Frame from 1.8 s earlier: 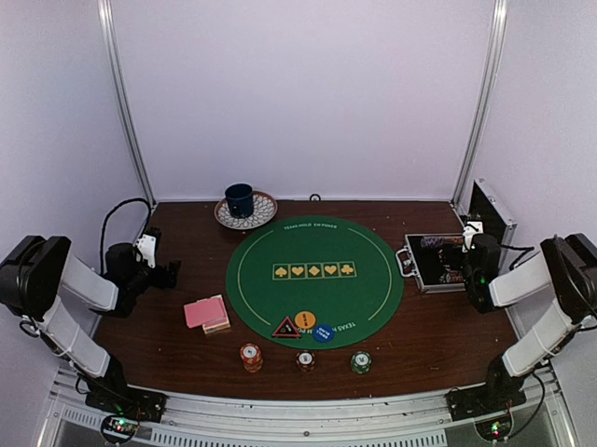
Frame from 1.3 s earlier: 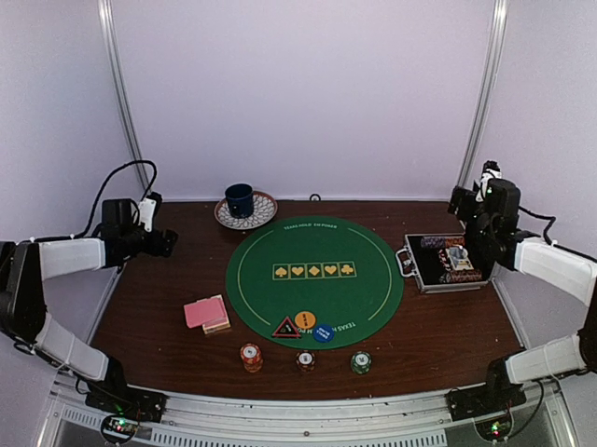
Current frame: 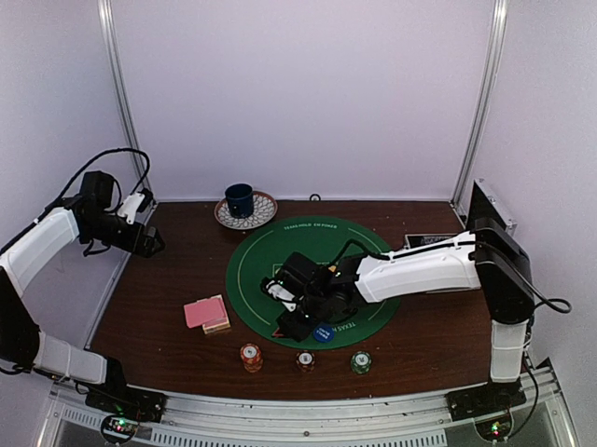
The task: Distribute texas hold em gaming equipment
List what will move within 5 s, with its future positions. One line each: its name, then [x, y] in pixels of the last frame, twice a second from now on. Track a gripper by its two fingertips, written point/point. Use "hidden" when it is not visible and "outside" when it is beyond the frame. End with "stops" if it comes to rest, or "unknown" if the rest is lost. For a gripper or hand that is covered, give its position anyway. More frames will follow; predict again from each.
black and red triangular marker: [286, 329] [286, 329] [285, 328] [284, 327] [282, 326] [271, 320] [256, 304] [249, 289] stops
robot's right gripper: [282, 333]/[295, 320] [288, 337]/[296, 329] [281, 332]/[288, 325] [285, 331]/[295, 319] [292, 336]/[298, 328] [283, 331]/[286, 327] [261, 310]/[265, 306] [253, 292]/[262, 285] [274, 299]/[299, 278] [300, 328]/[320, 311] [300, 328]/[318, 314]

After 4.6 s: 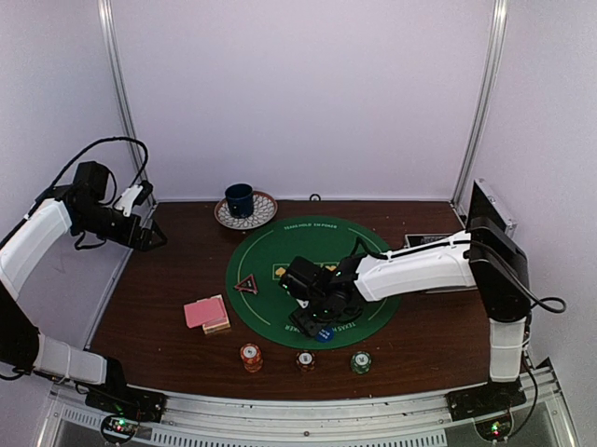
orange big blind button: hidden hidden hidden [312, 298] hidden hidden hidden [311, 241] hidden hidden [311, 241]
robot's right gripper: [300, 327]/[319, 312] [300, 327]/[316, 315] [299, 305]/[310, 298] [302, 299]/[323, 288] [309, 304]/[323, 297] [309, 279]/[320, 275] [308, 252]/[318, 250] [303, 241]/[315, 239] [302, 252]/[322, 244] [306, 326]/[326, 308] [306, 330]/[326, 313]

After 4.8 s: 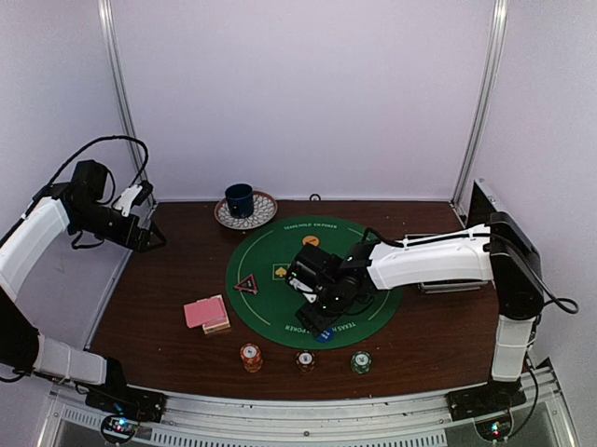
blue small blind button: [323, 332] hidden hidden hidden hidden hidden [370, 316] stops
robot's right gripper: [305, 328]/[325, 311] [309, 336]/[328, 319] [312, 337]/[326, 324] [332, 329]/[343, 320] [358, 321]/[370, 313] [364, 319]/[384, 304] [307, 320]/[330, 295] [245, 355]/[261, 321] [241, 371]/[251, 339] [242, 368]/[250, 346] [241, 366]/[249, 344]

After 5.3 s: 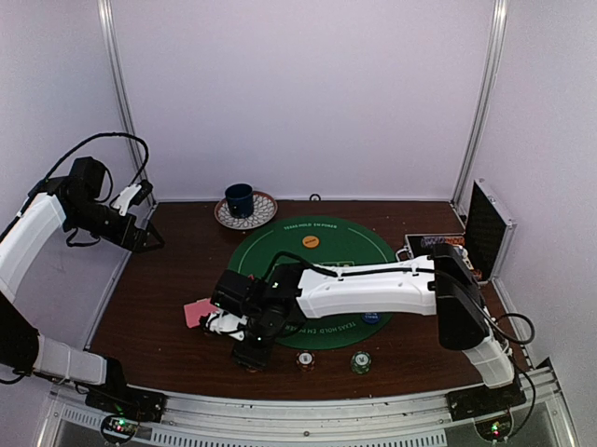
robot's right gripper: [242, 365]/[250, 343] [246, 361]/[251, 346] [245, 364]/[252, 346] [247, 363]/[253, 347] [247, 363]/[254, 347] [248, 362]/[254, 347] [245, 348]/[251, 333] [290, 258]/[301, 249] [326, 250]/[337, 244] [324, 249]/[342, 240] [315, 229]/[336, 219]

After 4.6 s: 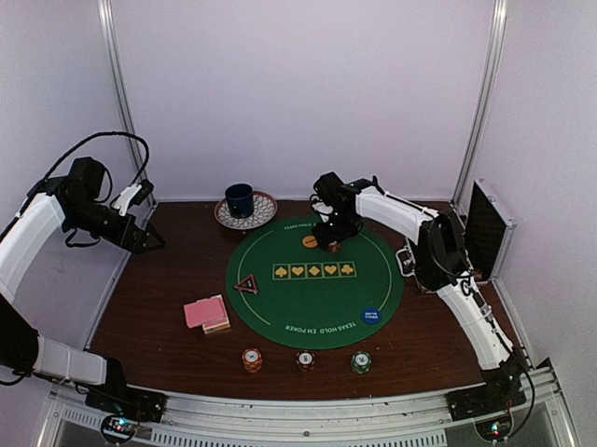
robot's right gripper: [322, 246]/[341, 237] [299, 231]/[323, 216] [236, 347]/[255, 313] [245, 367]/[256, 339] [247, 369]/[255, 348] [247, 366]/[253, 352] [241, 358]/[247, 344] [252, 300]/[262, 289] [258, 296]/[268, 287] [259, 302]/[269, 293] [253, 313]/[263, 303]

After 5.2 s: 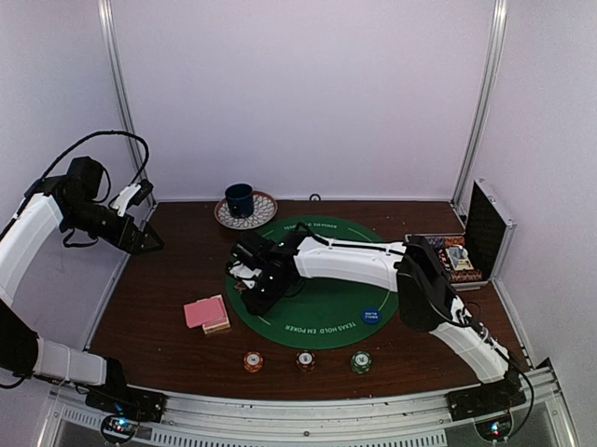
robot's right gripper: [253, 310]/[262, 301] [251, 311]/[269, 296] [249, 305]/[268, 285] [241, 363]/[254, 336] [248, 369]/[258, 346] [248, 369]/[256, 351] [249, 371]/[256, 353] [250, 370]/[255, 356] [247, 355]/[254, 341] [316, 318]/[326, 308] [335, 324]/[345, 314]

